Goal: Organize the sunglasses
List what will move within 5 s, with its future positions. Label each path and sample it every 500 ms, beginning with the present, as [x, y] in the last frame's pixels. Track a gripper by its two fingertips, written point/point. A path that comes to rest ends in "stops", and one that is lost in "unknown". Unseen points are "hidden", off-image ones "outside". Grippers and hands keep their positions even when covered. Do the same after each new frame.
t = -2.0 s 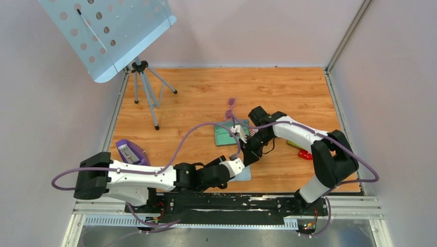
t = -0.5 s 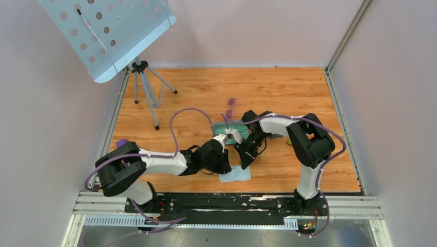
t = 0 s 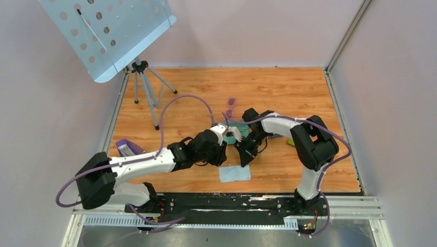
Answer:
light blue cleaning cloth: [235, 173] [235, 173] [235, 173] [235, 173] [235, 173] [235, 173] [235, 173] [234, 173] [234, 163] [234, 151] [234, 143]
robot's left gripper: [220, 155]/[226, 158] [216, 163]/[220, 165] [220, 166]/[223, 169] [221, 167]/[223, 169] [222, 168]/[223, 169] [223, 169]/[223, 169] [223, 169]/[223, 169] [222, 169]/[222, 169] [221, 160]/[221, 160] [220, 148]/[220, 148] [224, 140]/[224, 140]
robot's right gripper: [242, 166]/[242, 165] [242, 166]/[242, 165] [243, 165]/[243, 165] [243, 165]/[244, 165] [250, 158]/[251, 156] [249, 164]/[249, 161] [247, 168]/[248, 165] [247, 167]/[247, 167] [245, 156]/[245, 156] [245, 145]/[245, 145] [245, 137]/[245, 137]

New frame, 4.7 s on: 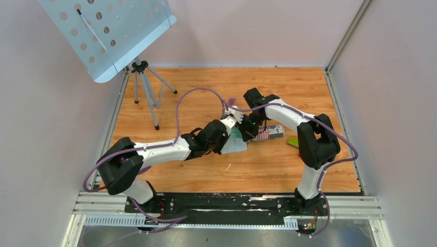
robot's left gripper: [223, 144]/[223, 144] [223, 137]/[223, 137] [222, 137]/[222, 137] [221, 136]/[221, 136] [221, 135]/[221, 135] [222, 135]/[222, 135] [221, 134]/[221, 134] [220, 134]/[222, 135] [220, 136]/[223, 139] [220, 134]/[224, 137] [212, 119]/[223, 125]
robot's right gripper: [244, 141]/[244, 141] [245, 135]/[245, 135] [244, 132]/[244, 132] [244, 132]/[244, 132] [244, 132]/[244, 132] [244, 132]/[244, 132] [244, 131]/[244, 131] [244, 132]/[244, 132] [245, 134]/[246, 132] [245, 132]/[246, 130] [255, 131]/[256, 128]

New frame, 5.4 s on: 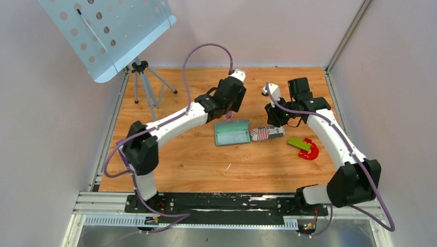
robot's left gripper: [224, 97]/[236, 101] [225, 102]/[234, 105] [228, 110]/[234, 112] [229, 105]/[236, 107] [220, 109]/[233, 110] [234, 111]/[246, 110] [241, 111]/[254, 111] [209, 96]/[225, 98] [193, 115]/[210, 119] [189, 121]/[206, 125] [189, 123]/[205, 127]
robot's right gripper: [268, 122]/[271, 119] [271, 126]/[274, 122] [271, 126]/[274, 123] [270, 129]/[274, 126] [272, 111]/[276, 108] [272, 108]/[279, 105] [266, 106]/[271, 101] [254, 89]/[256, 85] [243, 101]/[244, 98] [242, 110]/[242, 108] [238, 103]/[240, 96]

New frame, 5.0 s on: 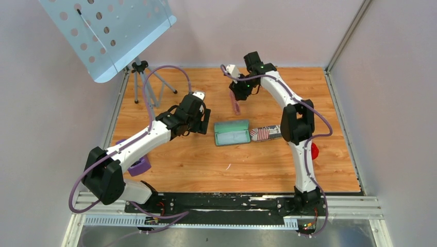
robot's right gripper: [237, 100]/[240, 94] [234, 104]/[240, 99] [235, 109]/[241, 105] [235, 110]/[240, 107] [238, 112]/[241, 108] [240, 97]/[242, 94] [239, 101]/[241, 97] [239, 106]/[241, 102] [239, 110]/[241, 106] [240, 107]/[241, 107] [244, 91]/[244, 91]

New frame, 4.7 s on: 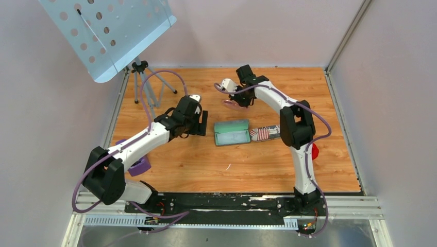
pink sunglasses: [236, 106] [244, 113] [250, 121] [248, 129] [247, 130] [246, 131] [246, 131] [243, 132] [237, 135] [236, 133] [234, 136]
robot's left gripper: [189, 127]/[205, 129] [196, 116]/[213, 117] [214, 112]/[229, 117] [225, 123]/[238, 134] [230, 128]/[241, 139] [232, 131]/[241, 141] [235, 133]/[241, 140] [233, 131]/[239, 138] [224, 136]/[227, 145] [228, 130]/[230, 139] [228, 133]/[229, 142]
robot's right gripper: [241, 105]/[241, 105] [253, 85]/[253, 85] [258, 117]/[258, 117] [254, 125]/[254, 125] [252, 127]/[252, 127] [251, 128]/[251, 127] [251, 128]/[251, 128] [259, 138]/[256, 127] [276, 154]/[280, 137] [270, 147]/[280, 131] [270, 147]/[280, 132]

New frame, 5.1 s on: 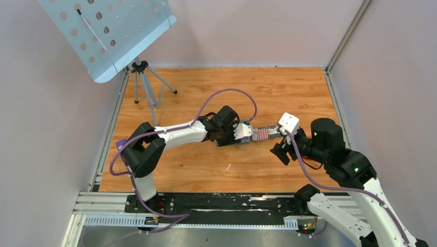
green-lined glasses case: [232, 133] [232, 133] [232, 133] [232, 133] [232, 133] [232, 133] [234, 132] [235, 133] [236, 135] [234, 139] [230, 142]
robot's left gripper: [227, 134]/[228, 143] [225, 132]/[227, 140] [224, 131]/[227, 143] [224, 128]/[227, 143] [201, 119]/[217, 128] [205, 144]/[216, 141] [219, 144]/[222, 140] [220, 145]/[221, 142] [220, 144]/[222, 143] [220, 145]/[221, 144] [209, 143]/[215, 140]
robot's right gripper: [270, 149]/[280, 134] [270, 151]/[279, 137] [270, 152]/[278, 138] [268, 151]/[276, 136] [254, 132]/[256, 120] [244, 124]/[243, 114] [242, 123]/[240, 116] [242, 126]/[241, 123] [243, 129]/[242, 126] [244, 149]/[242, 140] [245, 147]/[244, 138]

